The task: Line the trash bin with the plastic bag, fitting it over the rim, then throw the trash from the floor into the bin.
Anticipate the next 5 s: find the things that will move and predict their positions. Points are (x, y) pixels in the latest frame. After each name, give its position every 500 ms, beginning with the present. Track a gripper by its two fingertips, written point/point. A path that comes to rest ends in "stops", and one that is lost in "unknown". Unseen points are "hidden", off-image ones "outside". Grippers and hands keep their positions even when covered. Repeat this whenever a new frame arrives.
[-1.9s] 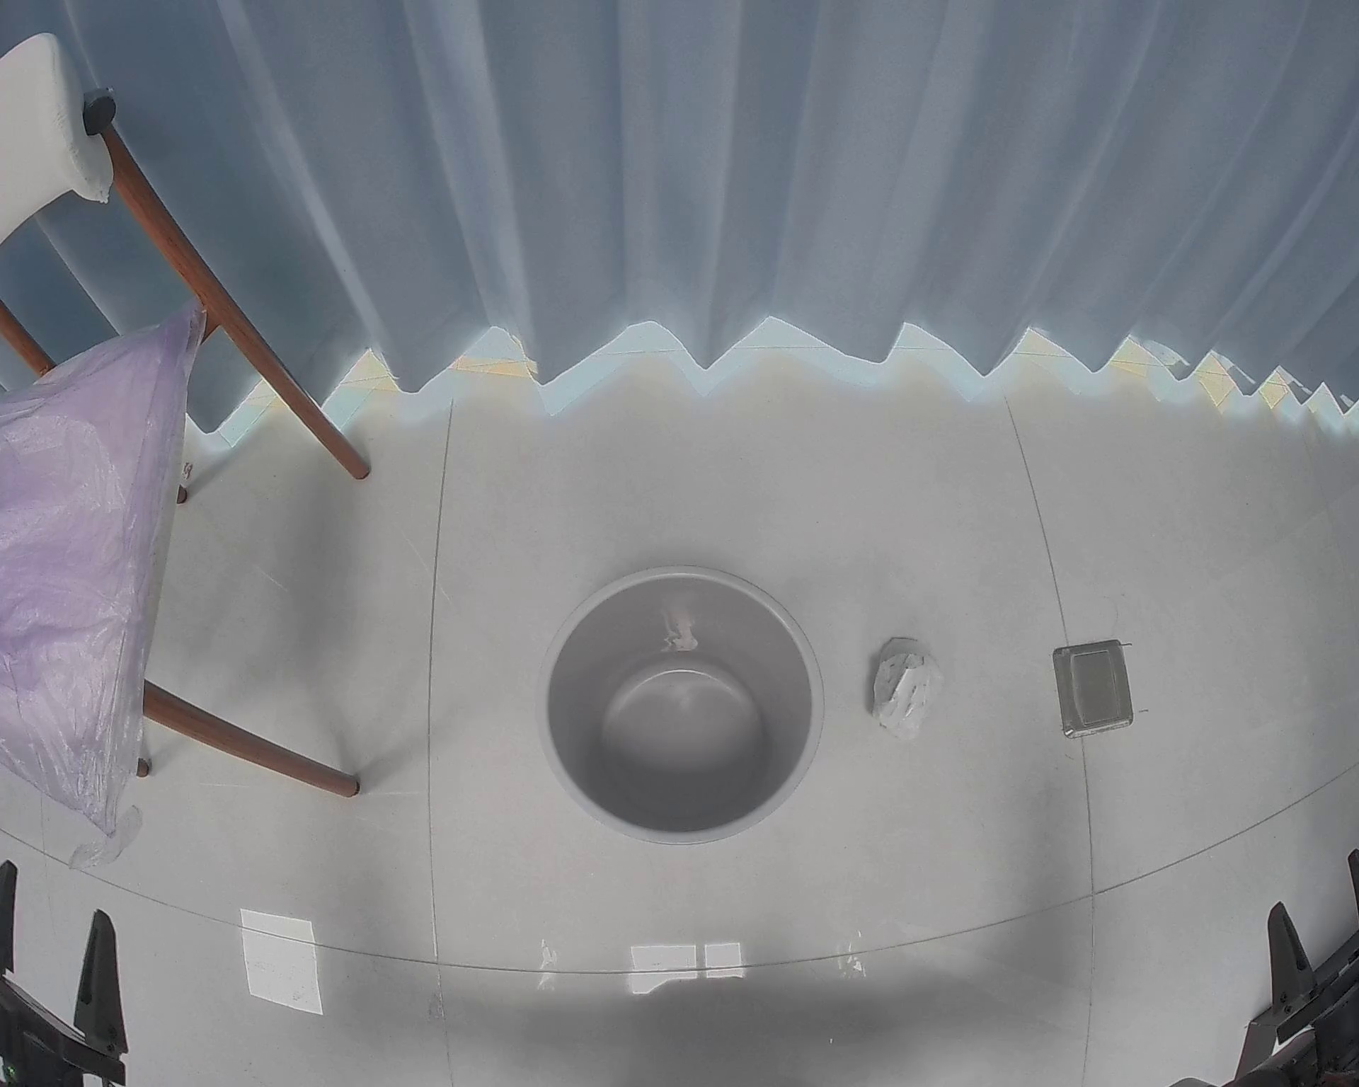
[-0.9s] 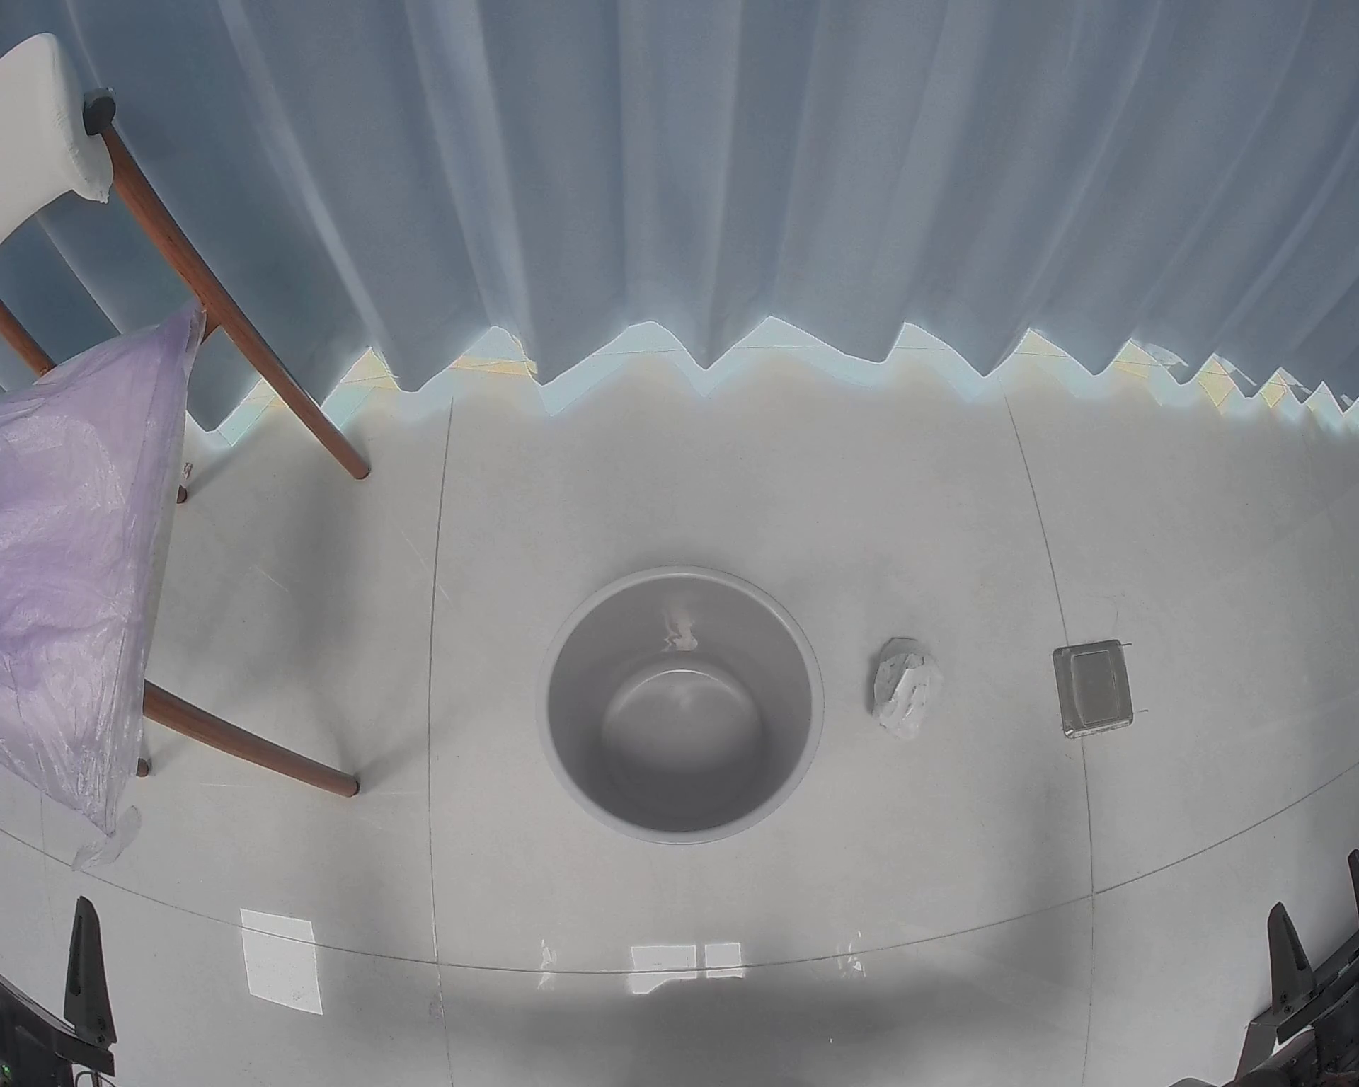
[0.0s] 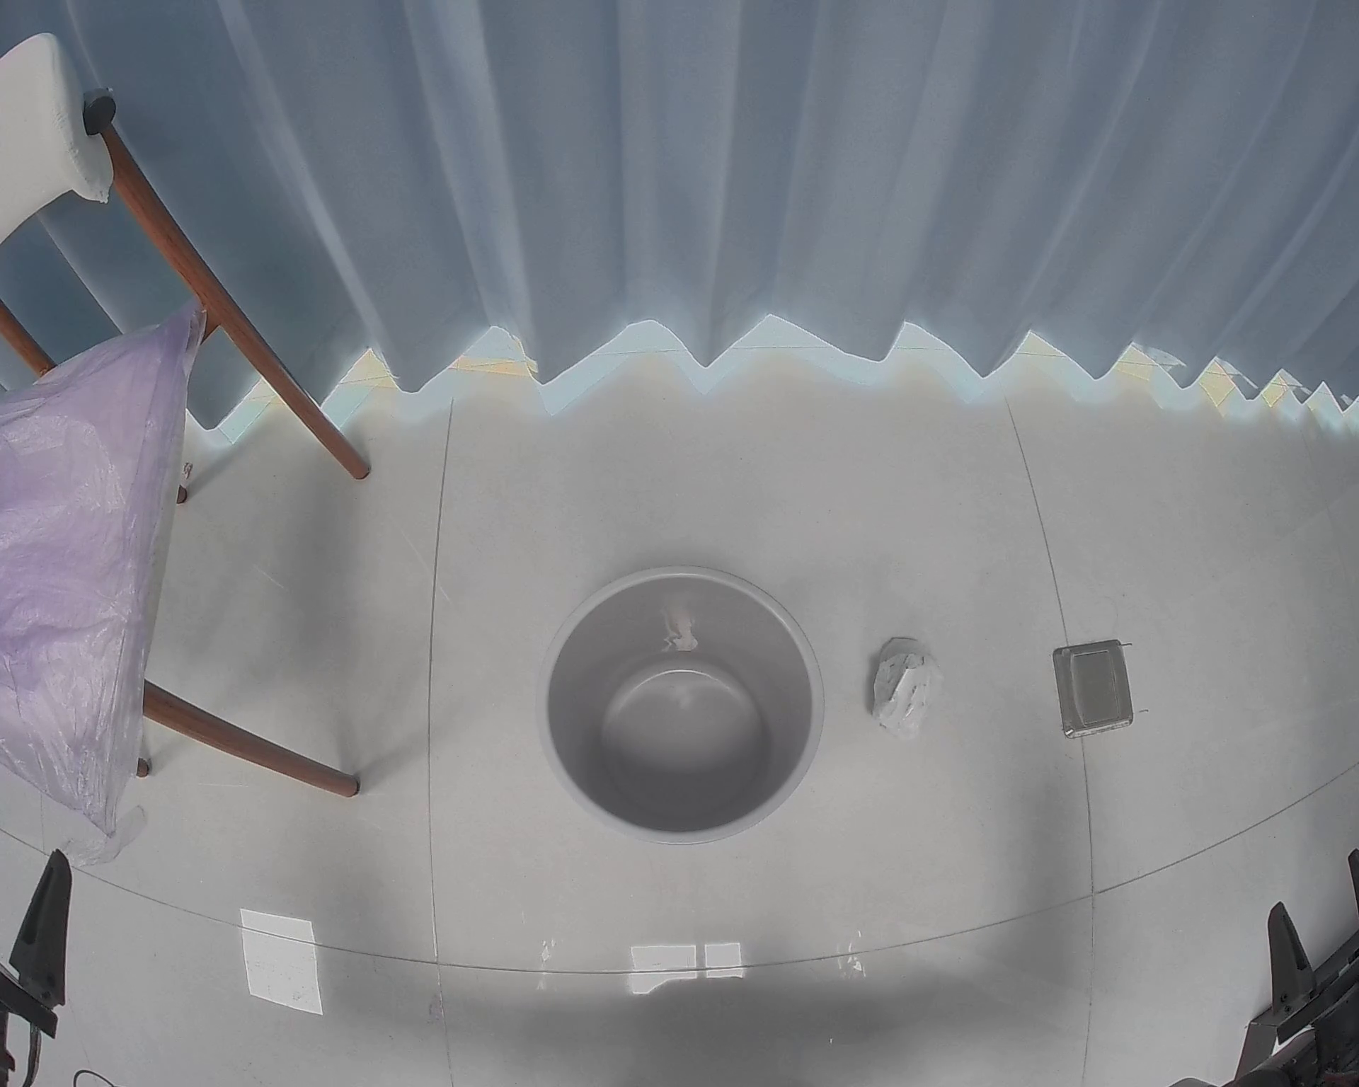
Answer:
robot's left gripper: outside/(60, 858) outside/(93, 795) (58, 667)/(158, 723) (106, 644)/(207, 703) (174, 620)/(275, 688) (232, 594)/(342, 653) (164, 547)/(286, 579) (63, 492)/(176, 530) (54, 499)/(161, 535) (50, 492)/(154, 530) (56, 502)/(157, 540)

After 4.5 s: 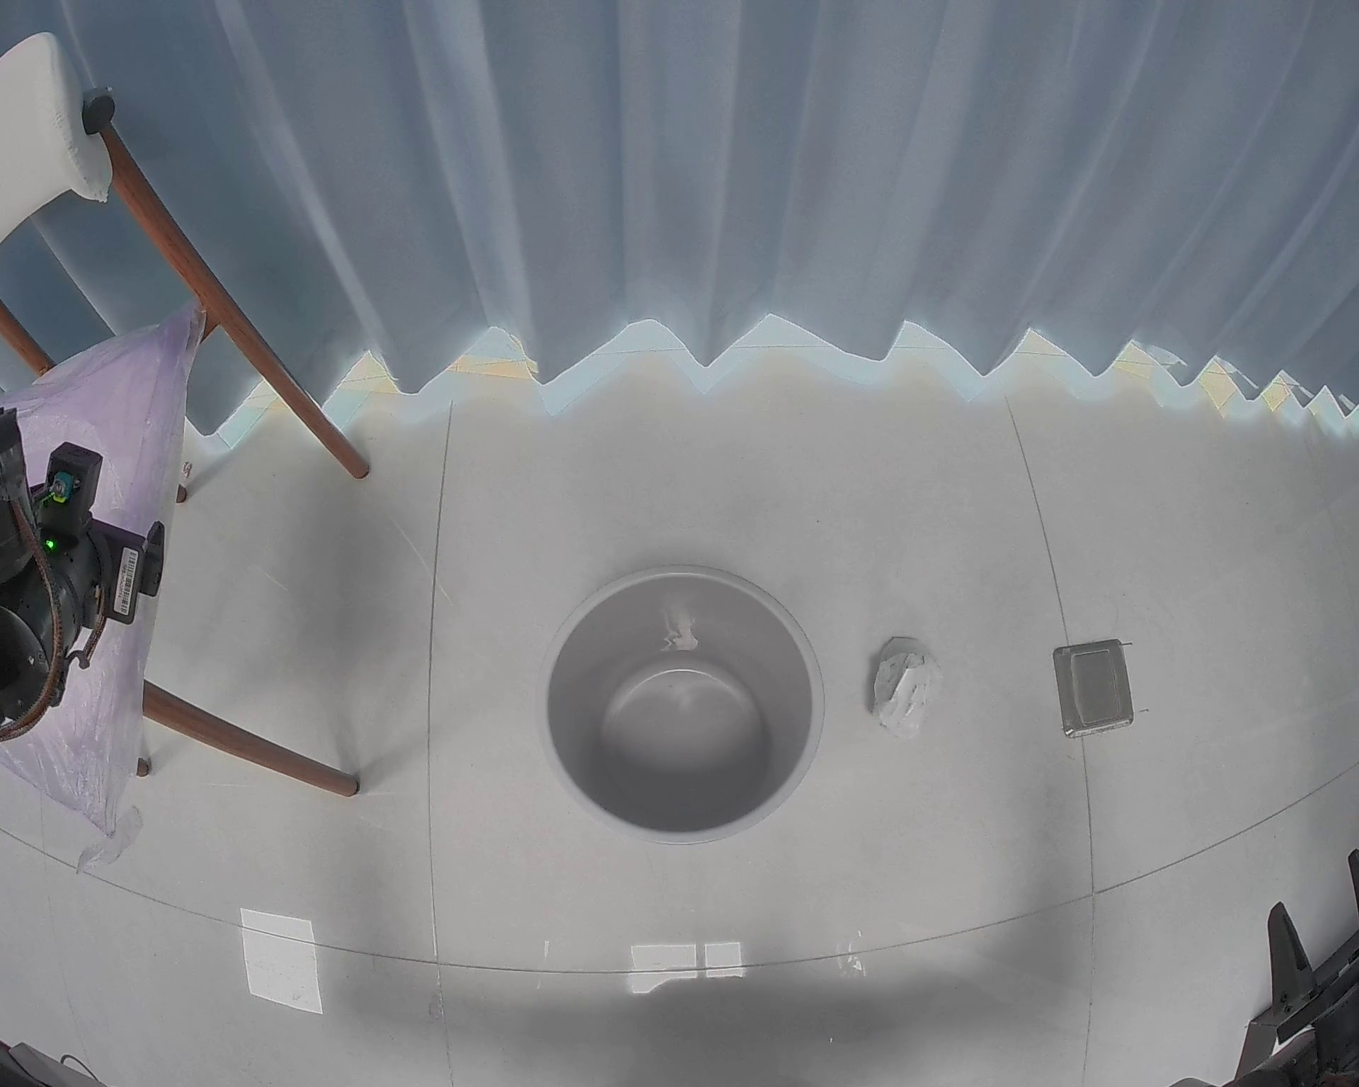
purple plastic bag: (77, 569) (77, 569) (77, 569) (82, 570) (88, 571) (90, 572) (93, 575) (95, 585) stops
robot's left gripper: (50, 492)/(154, 530) (56, 502)/(157, 540) (79, 516)/(177, 554) (114, 512)/(207, 550) (148, 529)/(157, 533) (141, 495)/(149, 496) (95, 521)/(101, 522) (44, 505)/(145, 541) (113, 531)/(208, 599) (111, 540)/(202, 614) (150, 577)/(156, 581)

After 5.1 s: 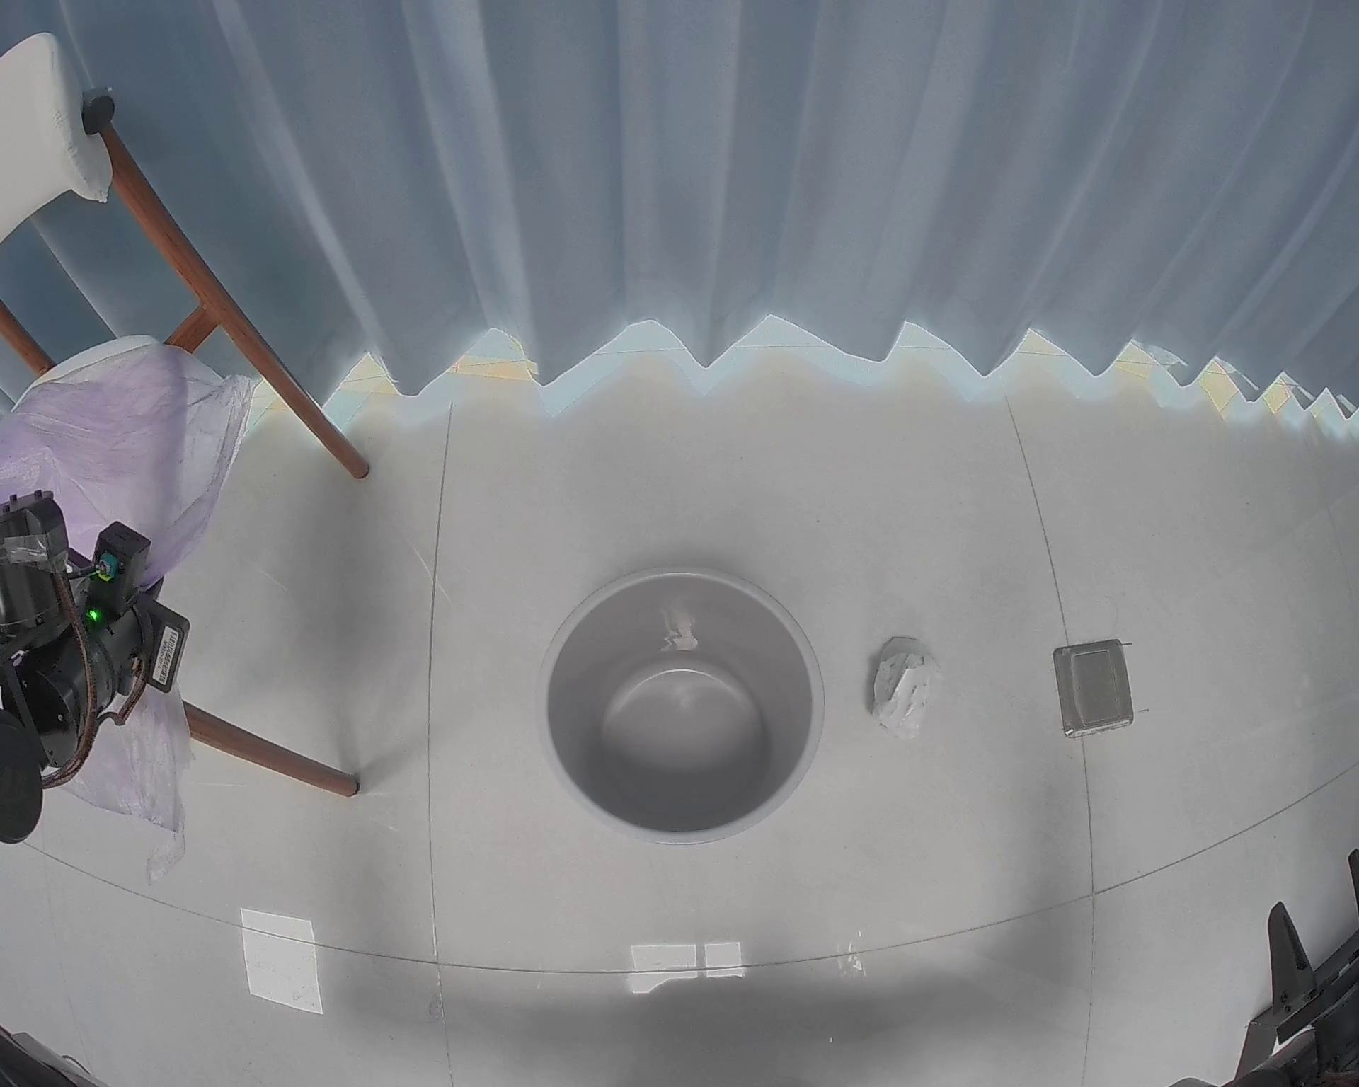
purple plastic bag: (102, 582) (111, 580) (108, 572) (113, 563) (180, 539) (336, 520) (400, 539) (464, 558) (529, 577) (576, 631) (608, 660)
robot's left gripper: (151, 577)/(157, 580) (176, 577)/(181, 577) (142, 559)/(144, 555) (144, 490)/(144, 485) (198, 419)/(198, 414) (325, 333)/(323, 327) (419, 446)/(418, 441) (414, 457)/(414, 453) (445, 474)/(445, 470) (547, 565)/(549, 563) (592, 620)/(594, 619)

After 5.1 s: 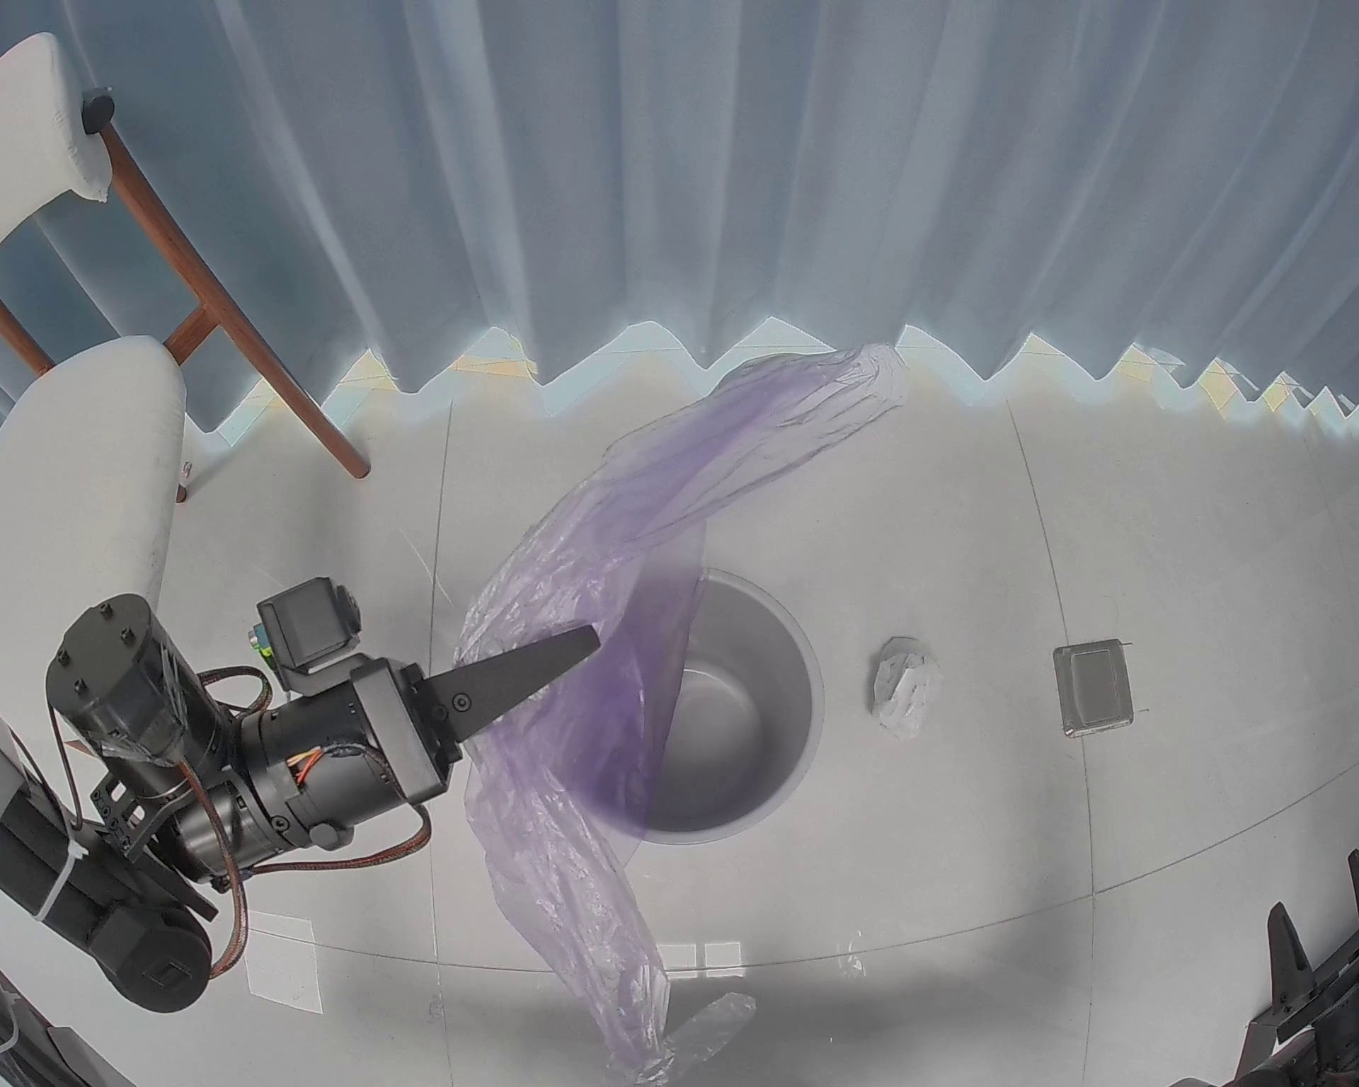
purple plastic bag: (614, 664) (601, 669) (641, 684) (657, 691) (657, 690) (654, 690) (652, 690) (648, 692) (635, 686) stops
robot's left gripper: (586, 640)/(588, 639) (583, 642)/(585, 642) (625, 665)/(627, 665) (641, 669)/(643, 669) (641, 675)/(643, 674) (639, 677)/(642, 677) (637, 679)/(639, 679) (625, 688)/(627, 688) (601, 682)/(604, 682) (596, 670)/(598, 670) (612, 676)/(615, 677)
robot's right gripper: (1279, 910)/(1352, 861) (1279, 910)/(1352, 861) (1279, 910)/(1352, 861) (1279, 910)/(1352, 861) (1279, 910)/(1351, 862) (1329, 863)/outside outside outside/(1345, 680) (1285, 716)/(1238, 647) (1174, 698)/(1161, 664) (1075, 699)/(1094, 690)

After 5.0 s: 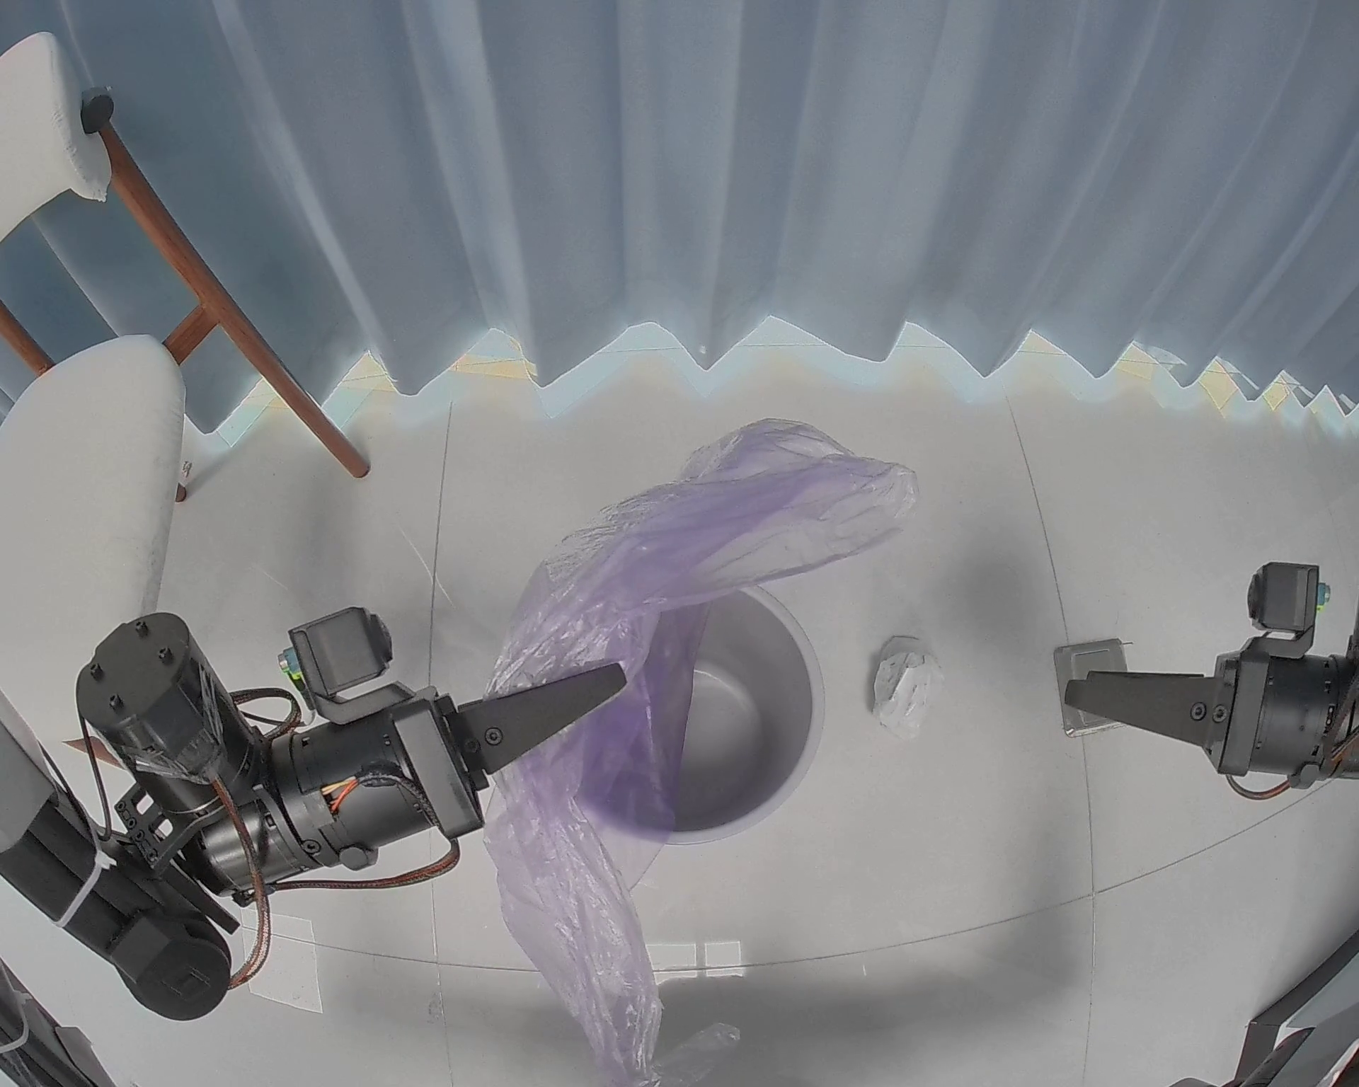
purple plastic bag: (633, 686) (635, 688) (633, 688) (633, 688) (633, 688) (633, 690) (635, 686) (648, 679) (652, 677) (652, 677) (652, 666)
robot's left gripper: (612, 676)/(615, 677) (617, 685)/(620, 685) (613, 681)/(616, 681) (613, 682)/(615, 682) (613, 683)/(616, 684) (616, 687)/(618, 687) (619, 673)/(622, 673) (639, 640)/(642, 640) (647, 632)/(650, 632) stops
robot's right gripper: (1075, 699)/(1094, 690) (1004, 801)/(1037, 781) (974, 880)/(1015, 844) (954, 952)/(996, 896) (954, 1013)/(996, 946) outside/(960, 1035) (859, 1074)/(882, 988) (724, 1079)/(763, 1005) (643, 1074)/(686, 1019) (586, 997)/(589, 995) (603, 825)/(607, 825)

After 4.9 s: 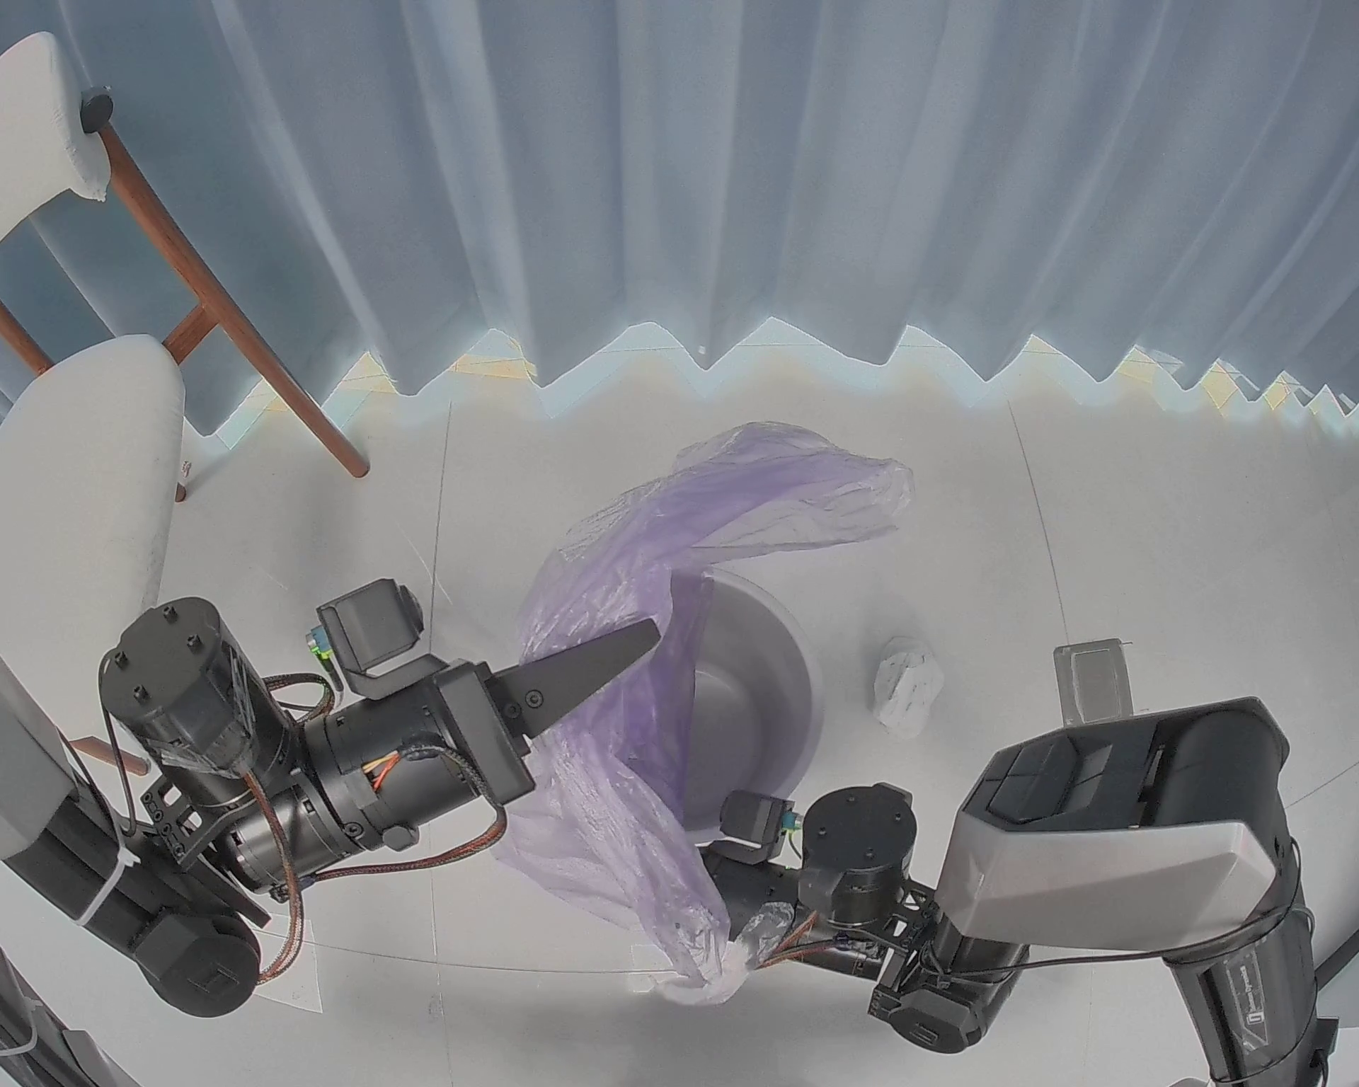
purple plastic bag: (652, 667) (654, 664) (658, 670) (663, 674) (676, 657) (681, 639) (672, 637) (659, 639) (650, 648) (648, 662) (650, 688)
gray round trash bin: (679, 705) (679, 705) (679, 705) (679, 705) (679, 705) (673, 682) (665, 664) (660, 660) stops
robot's left gripper: (646, 632)/(649, 632) (643, 644)/(647, 644) (660, 674)/(663, 674) (659, 655)/(662, 655) (663, 654)/(667, 654) (664, 661)/(668, 661) (666, 675)/(670, 675) (666, 685)/(670, 685) (653, 675)/(657, 675) (654, 712)/(657, 712) (622, 803)/(627, 807)
robot's right gripper: (586, 850)/(590, 850) (688, 744)/(692, 744) (749, 786)/(753, 786) (659, 979)/(664, 977) (571, 854)/(576, 854) (662, 755)/(666, 756) (677, 863)/(682, 864) (696, 987)/(701, 986) (752, 900)/(754, 899) (841, 555)/(843, 561) (779, 708)/(835, 744)

